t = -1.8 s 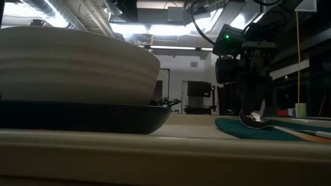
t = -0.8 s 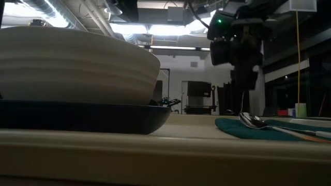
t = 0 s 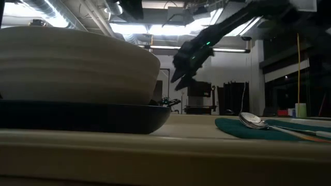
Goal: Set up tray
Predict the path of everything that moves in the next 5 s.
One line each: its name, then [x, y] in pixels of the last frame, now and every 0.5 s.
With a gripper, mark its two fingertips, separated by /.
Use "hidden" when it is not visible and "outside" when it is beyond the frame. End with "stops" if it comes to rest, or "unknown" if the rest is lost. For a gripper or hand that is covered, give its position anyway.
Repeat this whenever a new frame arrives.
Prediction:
robot's left gripper: [139, 21]/[143, 20] [138, 21]/[142, 20] [138, 21]/[143, 20] [138, 20]/[143, 19] [139, 20]/[143, 19] [139, 20]/[144, 19] [139, 20]/[144, 19] [131, 30]/[135, 29] stops
robot's right gripper: [171, 82]/[175, 90] [161, 103]/[165, 108] [154, 102]/[158, 108] [158, 109]/[162, 114] [157, 111]/[160, 114] [156, 110]/[158, 113] [155, 109]/[155, 110] [155, 109]/[156, 111] [154, 109]/[157, 113] [154, 109]/[157, 113] [159, 112]/[160, 113]

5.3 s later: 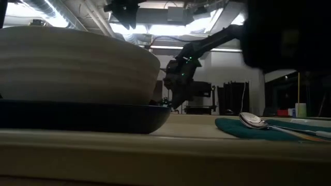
robot's left gripper: [129, 31]/[134, 31] [141, 67]/[145, 65] [146, 100]/[151, 97] [149, 102]/[155, 98] [158, 78]/[165, 68] [126, 100]/[132, 94] [145, 104]/[152, 98] [147, 110]/[156, 105] [150, 117]/[160, 114] [156, 116]/[163, 113] [154, 116]/[158, 114]
robot's right gripper: [171, 107]/[173, 109] [184, 85]/[185, 88] [202, 73]/[204, 77] [208, 70]/[209, 73] [205, 66]/[206, 70] [205, 65]/[206, 69] [205, 65]/[206, 69] [205, 63]/[205, 67] stops

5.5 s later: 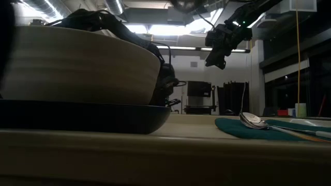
fork with orange handle: hidden hidden hidden [201, 97] [209, 86] [213, 87] [217, 87] [214, 86] [211, 87] [216, 86] [218, 86]
robot's left gripper: [163, 113]/[163, 113] [172, 110]/[172, 110] [177, 96]/[177, 96] [183, 92]/[183, 92] [192, 78]/[192, 78] [197, 74]/[198, 74] stops
robot's right gripper: [206, 62]/[206, 66] [206, 65]/[206, 69] [203, 74]/[203, 78] [198, 83]/[198, 87] [199, 77]/[198, 84] [198, 76]/[196, 84] [198, 76]/[195, 83] [195, 70]/[194, 73] [195, 72]/[195, 73] [199, 75]/[198, 77] [206, 73]/[203, 80]

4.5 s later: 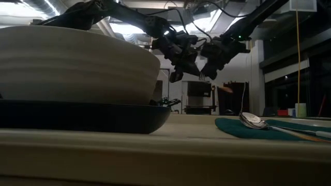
fork with orange handle: [216, 86] [218, 86] [218, 85] [218, 84] [218, 83] [206, 88] [205, 90] [229, 83] [228, 102] [260, 105] [257, 120]
robot's left gripper: [200, 74]/[200, 74] [199, 74]/[200, 74] [199, 73]/[199, 73] [200, 73]/[200, 73] [201, 73]/[201, 73] [202, 73]/[202, 73] [195, 67]/[195, 66] [155, 79]/[157, 77] [144, 57]/[144, 56] [136, 39]/[137, 38] [139, 37]/[139, 37]
robot's right gripper: [199, 75]/[198, 77] [206, 73]/[203, 80] [208, 71]/[202, 79] [206, 70]/[200, 77] [204, 71]/[201, 76] [201, 74]/[201, 74] [202, 76]/[201, 76] [212, 74]/[212, 74] [197, 72]/[197, 72] [217, 84]/[217, 84] [222, 102]/[222, 102]

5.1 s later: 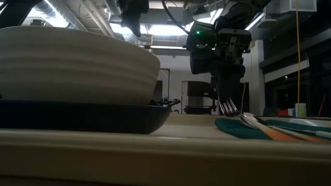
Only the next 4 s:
robot's left gripper: [139, 37]/[140, 36] [140, 37]/[141, 36] [140, 37]/[141, 36] [140, 37]/[141, 36] [140, 37]/[141, 36] outside outside outside outside
robot's right gripper: [221, 103]/[221, 103] [220, 102]/[220, 103] [221, 114]/[221, 115] [220, 117]/[219, 121] [208, 98]/[208, 108] [181, 38]/[182, 45] outside outside/[258, 5] outside/[259, 9]

